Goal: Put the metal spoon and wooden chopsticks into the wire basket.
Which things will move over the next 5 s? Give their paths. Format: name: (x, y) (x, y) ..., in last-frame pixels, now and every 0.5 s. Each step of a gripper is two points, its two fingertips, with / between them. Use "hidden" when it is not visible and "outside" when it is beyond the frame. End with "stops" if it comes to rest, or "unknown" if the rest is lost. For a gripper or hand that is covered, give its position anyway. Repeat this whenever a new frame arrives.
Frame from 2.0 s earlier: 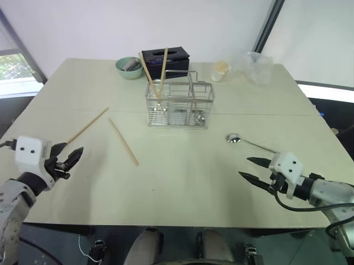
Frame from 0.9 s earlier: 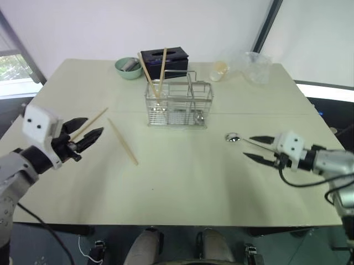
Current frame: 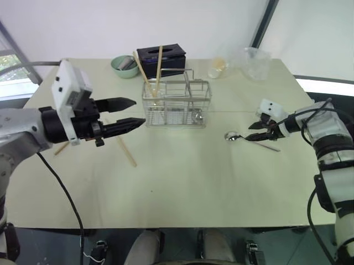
metal spoon: (251, 143) (251, 143) (250, 140) (226, 116) (197, 44) (196, 62) (194, 79) (192, 97) (196, 97) (202, 98) (202, 98)
wooden chopstick: (79, 131) (79, 131) (79, 131) (79, 131) (79, 131) (76, 132) (74, 134) (71, 135) (76, 133) (82, 130) (81, 129)
left gripper: (137, 103)/(146, 120) (135, 100)/(145, 117) (134, 92)/(145, 110) (126, 89)/(138, 104) (120, 84)/(132, 97) (102, 89)/(115, 100) (81, 96)/(94, 104) (60, 103)/(74, 109) (61, 123)/(74, 128) (64, 139)/(75, 144) (71, 140)/(72, 142)
right gripper: (248, 128)/(244, 139) (242, 132)/(238, 141) (239, 136)/(238, 138) (217, 110)/(216, 112) (192, 33)/(191, 34) (203, 42)/(197, 49) (214, 48)/(202, 61) (225, 54)/(208, 73) (231, 71)/(214, 88) (243, 78)/(223, 91) (247, 79)/(227, 91)

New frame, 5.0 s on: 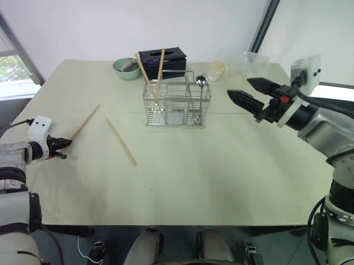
wooden chopstick: (81, 129) (69, 107) (92, 73) (122, 53) (154, 40) (159, 43) (156, 47) (157, 55) (158, 65) (159, 73) (163, 73)
left gripper: (71, 140)/(72, 142) (65, 121)/(67, 123) (90, 93)/(92, 94) (120, 76)/(123, 77) (150, 66)/(153, 67) (154, 70)/(158, 71) (150, 75)/(154, 76) (138, 68)/(143, 69) (119, 54)/(125, 54) (101, 62)/(107, 65) (100, 113)/(110, 117)
right gripper: (247, 79)/(227, 91) (245, 81)/(225, 91) (245, 85)/(225, 95) (247, 88)/(226, 97) (252, 88)/(229, 97) (259, 90)/(235, 97) (256, 90)/(233, 97) (253, 92)/(230, 99) (247, 94)/(226, 102) (239, 98)/(218, 107) (224, 125)/(212, 150)

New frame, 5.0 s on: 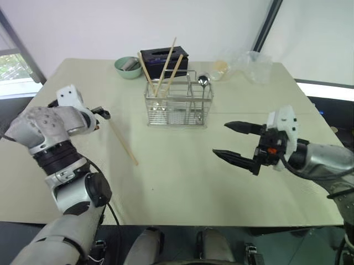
wooden chopstick: (122, 141) (122, 141) (122, 141) (126, 140) (126, 140) (126, 140) (125, 140) (122, 132) (133, 100) (145, 69) (155, 55)
left gripper: (100, 113)/(110, 117) (113, 126)/(126, 128) (113, 124)/(118, 126) (113, 123)/(118, 124) (104, 119)/(110, 121) (101, 116)/(110, 121) (112, 119)/(121, 121) (114, 111)/(117, 113) (122, 70)/(125, 71) (129, 28)/(133, 28) (144, 13)/(152, 12)
right gripper: (224, 125)/(212, 150) (223, 123)/(209, 149) (222, 120)/(207, 146) (224, 118)/(209, 143) (225, 108)/(209, 132) (225, 102)/(209, 127) (226, 104)/(209, 127) (229, 103)/(210, 125) (232, 104)/(213, 125) (235, 105)/(215, 124) (239, 106)/(219, 123)

